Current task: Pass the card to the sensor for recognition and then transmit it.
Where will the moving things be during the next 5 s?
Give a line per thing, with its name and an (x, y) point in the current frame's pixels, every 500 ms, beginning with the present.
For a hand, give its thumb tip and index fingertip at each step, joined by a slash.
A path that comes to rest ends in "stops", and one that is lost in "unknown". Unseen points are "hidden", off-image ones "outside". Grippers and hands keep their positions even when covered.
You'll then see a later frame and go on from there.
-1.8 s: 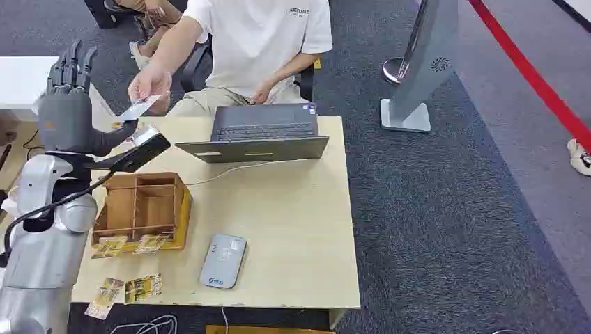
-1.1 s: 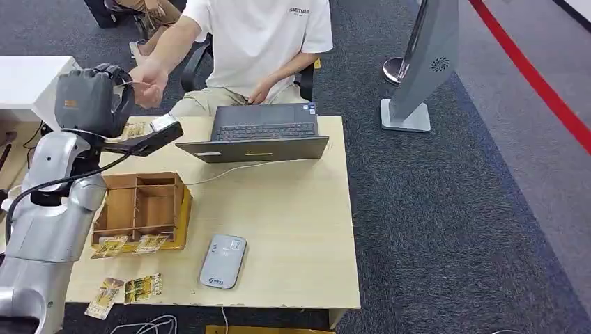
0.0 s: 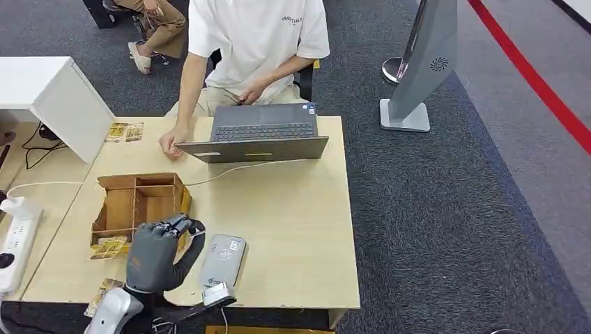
white card: (194, 234) (203, 258) (204, 265) (205, 266) (182, 195) (146, 124) (132, 111) (169, 143) (179, 147) (186, 146) (187, 147)
robot hand: (200, 234)/(198, 225) (203, 261)/(201, 253) (205, 267)/(202, 258) (207, 267)/(204, 258) (183, 197)/(180, 187) (144, 126)/(142, 117) (126, 111)/(118, 82) (151, 172)/(132, 113) (168, 252)/(151, 202) (162, 285)/(152, 236) (143, 279)/(134, 232)
human hand on the left: (173, 150)/(170, 156) (173, 150)/(171, 157) (173, 150)/(171, 157) (174, 150)/(172, 157) (172, 145)/(169, 152) (150, 122)/(148, 129) (136, 106)/(132, 113) (166, 137)/(158, 139) (171, 140)/(164, 142) (175, 141)/(171, 146) (176, 142)/(173, 149)

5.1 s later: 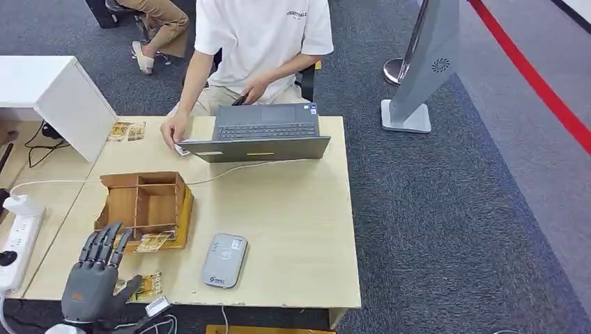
yellow printed ticket: (152, 242) (153, 242) (153, 242) (157, 239) (152, 237) (169, 207) (153, 128) (132, 101) (144, 115) (156, 129) (167, 137)
robot hand: (139, 277)/(130, 230) (146, 266)/(138, 220) (153, 256)/(146, 210) (150, 247)/(148, 230) (148, 242)/(146, 233) (165, 215)/(164, 205) (147, 137)/(144, 129) (124, 103)/(120, 95) outside outside outside
human hand on the left: (176, 142)/(174, 149) (176, 142)/(174, 149) (176, 142)/(174, 148) (176, 142)/(174, 148) (176, 141)/(174, 148) (175, 143)/(170, 148) (155, 119)/(149, 123) (129, 97)/(135, 105) (137, 114)/(139, 120) (146, 130)/(144, 136) (153, 140)/(150, 145)

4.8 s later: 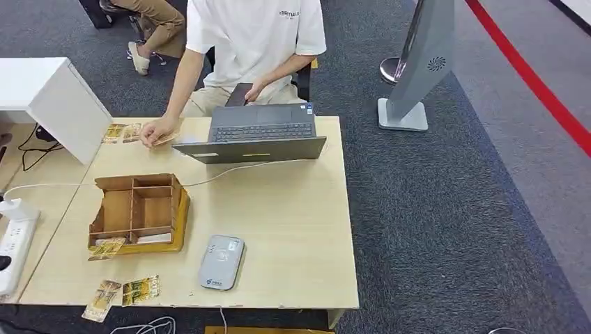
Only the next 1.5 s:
yellow printed ticket: (163, 137) (173, 137) (178, 137) (179, 138)
human hand on the left: (151, 140)/(147, 145) (158, 140)/(154, 144) (163, 139)/(160, 145) (168, 140)/(165, 147)

